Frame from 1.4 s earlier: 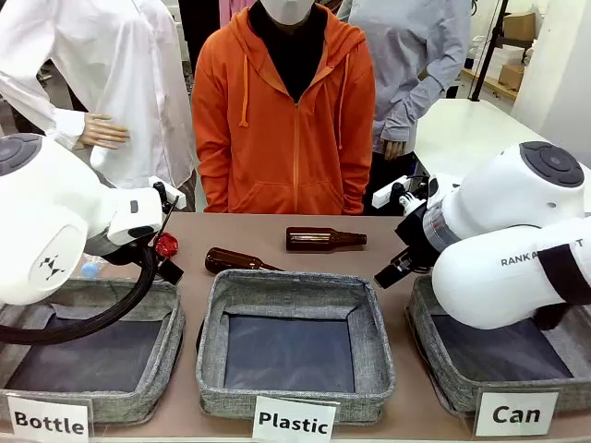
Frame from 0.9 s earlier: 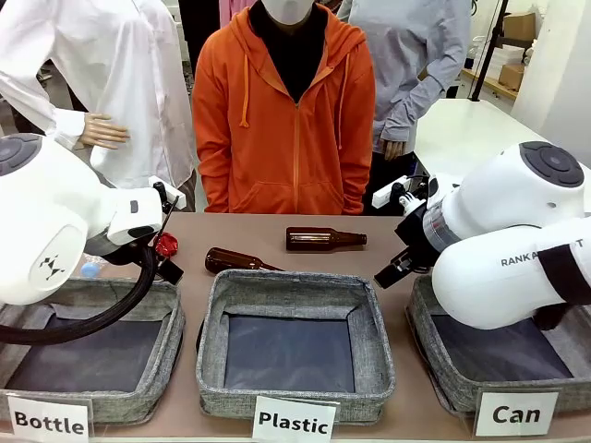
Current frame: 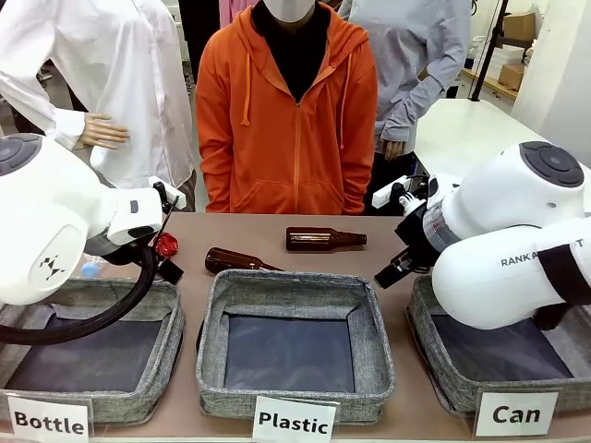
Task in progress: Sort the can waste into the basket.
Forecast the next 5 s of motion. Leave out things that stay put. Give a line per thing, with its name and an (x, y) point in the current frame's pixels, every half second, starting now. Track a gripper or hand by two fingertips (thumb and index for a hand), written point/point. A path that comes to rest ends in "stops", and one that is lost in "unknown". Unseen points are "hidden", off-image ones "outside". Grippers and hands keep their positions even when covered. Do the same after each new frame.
brown glass bottle: (323, 239) (323, 239) (323, 239) (323, 239) (323, 239) (323, 239) (321, 237) (265, 258) (173, 296) (103, 331) (109, 337)
hand on the left: outside outside outside outside (235, 209)/(229, 219) (285, 205)/(290, 213) (307, 217)/(317, 227) (264, 244)/(263, 253) (185, 277)/(164, 284) (121, 305)/(92, 316) (201, 217)/(192, 233)
robot's left gripper: (177, 282)/(144, 260) (190, 278)/(156, 260) (98, 220)/(84, 228) outside outside outside (37, 166)/(25, 198) (134, 182)/(107, 201) outside outside outside
robot's right gripper: (408, 259)/(377, 281) (411, 246)/(376, 262) (447, 222)/(428, 207) outside outside outside stops

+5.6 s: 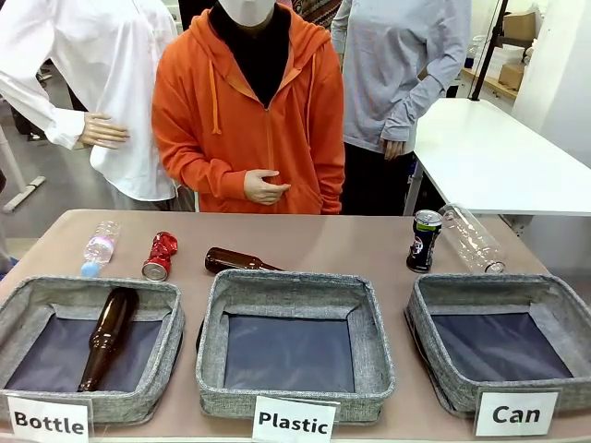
crushed red can: (160, 256) (160, 256) (160, 256) (160, 256) (160, 256) (160, 256) (160, 255) (160, 255) (145, 243) (116, 222) (107, 233)
large clear plastic bottle: (472, 240) (472, 240) (472, 240) (472, 240) (473, 238) (482, 225) (452, 217) (364, 215) (297, 277) (301, 336) (301, 334)
hand on the left: (278, 173)/(290, 186) (279, 174)/(291, 188) (286, 175)/(296, 189) (300, 177)/(310, 191) (312, 178)/(321, 193) (309, 178)/(319, 193) (305, 177)/(315, 193) (299, 177)/(307, 192) (292, 178)/(300, 193) (289, 178)/(298, 195) (286, 175)/(295, 191)
hand on the right: outside outside outside outside (427, 196)/(439, 205) (440, 209)/(464, 206) (423, 219)/(454, 211) (362, 223)/(389, 221) (318, 257)/(337, 273) (314, 309)/(328, 321) outside
robot's left gripper: outside (102, 216)/(64, 229) (146, 225)/(106, 230) (150, 230)/(110, 238) (173, 242)/(130, 248) (180, 259)/(139, 263) (173, 264)/(149, 267) (176, 262)/(155, 264) (157, 247)/(137, 250) (127, 233)/(109, 234) (112, 248)/(97, 247)

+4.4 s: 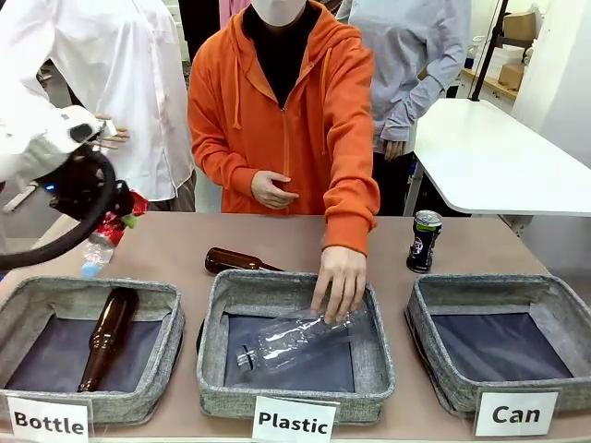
crushed red can: (118, 220) (109, 230) (100, 241) (90, 252) (222, 221) (393, 221) (537, 262) (537, 270) (496, 362) stops
small plastic bottle with blue cap: (100, 248) (100, 248) (100, 248) (100, 248) (100, 248) (100, 248) (100, 248) (100, 248) (101, 245) (185, 226) (268, 283)
hand on the left: (290, 179)/(298, 196) (286, 176)/(295, 192) (283, 173)/(292, 188) (279, 170)/(289, 184) (282, 169)/(293, 184) outside (249, 188)/(251, 197) (108, 234)/(81, 241) (118, 246)/(87, 244) (202, 222)/(176, 240) (282, 288)/(272, 304)
robot's left gripper: (132, 225)/(113, 227) (112, 248)/(97, 247) (112, 248)/(97, 247) (102, 264)/(89, 259) (193, 230)/(182, 221) (402, 234)/(385, 221) (547, 280)/(524, 263) (550, 290)/(523, 270) (557, 292)/(511, 257) (555, 290)/(508, 255) (540, 274)/(496, 242)

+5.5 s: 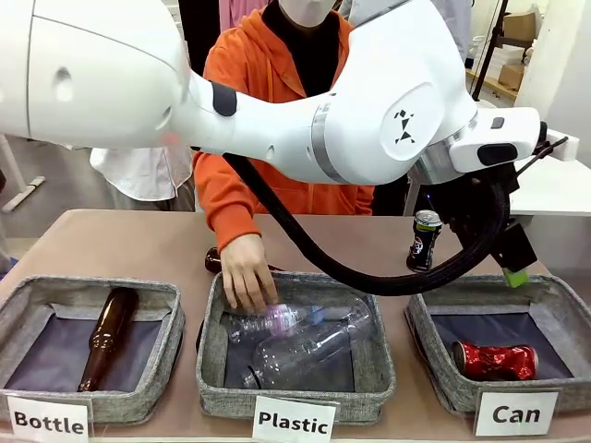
brown glass bottle: (244, 265) (244, 265) (244, 265) (244, 265) (244, 265) (244, 265) (244, 265) (225, 250) (199, 257) (167, 303) (141, 340)
hand on the left: (275, 301)/(262, 312) (248, 186)/(244, 200) (264, 172)/(259, 189) (262, 174)/(259, 182) (266, 174)/(264, 181) (260, 198)/(258, 206) (256, 256)/(240, 260) (228, 250)/(212, 260) (199, 248)/(183, 263) (175, 278)/(155, 294) (175, 279)/(158, 294)
robot's left gripper: (518, 281)/(478, 249) (492, 260)/(454, 234) (316, 188)/(287, 197) (93, 179)/(87, 223) outside outside outside outside outside outside outside
robot's right gripper: outside outside outside (543, 273)/(568, 222) (550, 265)/(567, 215) (544, 268)/(566, 216) (544, 265)/(568, 215) (503, 235)/(513, 231) (509, 224)/(500, 240) (492, 224)/(486, 242) (460, 232)/(457, 251)

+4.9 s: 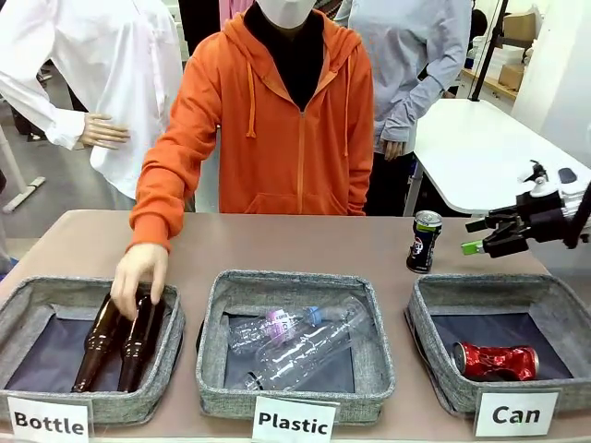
black and green soda can: (424, 242) (424, 242) (424, 242) (423, 242) (423, 243) (427, 241) (446, 222) (498, 240) (556, 298) (566, 315) (538, 348)
hand on the left: (155, 302)/(133, 318) (255, 186)/(256, 194) (269, 179)/(270, 187) (276, 179)/(278, 187) (283, 178)/(286, 187) (284, 180)/(284, 188) outside outside outside outside outside
robot's left gripper: outside outside (10, 188)/(30, 249) (84, 220)/(90, 278) (72, 211)/(79, 269) stops
robot's right gripper: (465, 231)/(461, 249) (446, 235)/(442, 254) (440, 232)/(436, 250) (430, 229)/(423, 245) (412, 238)/(410, 242) (407, 239)/(406, 243) (409, 225)/(409, 225) (463, 245)/(463, 245) (571, 348)/(571, 348) (554, 337)/(583, 363) (544, 323)/(585, 359)

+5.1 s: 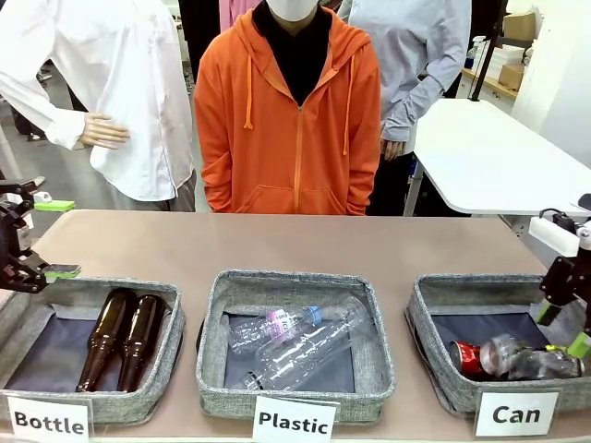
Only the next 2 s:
crushed red can: (491, 360) (483, 342) stops
black and green soda can: (530, 359) (518, 367) stops
robot's right gripper: (542, 320)/(580, 356) (502, 291)/(528, 320) (431, 233)/(455, 230) (418, 245)/(425, 224) (420, 240)/(427, 223)

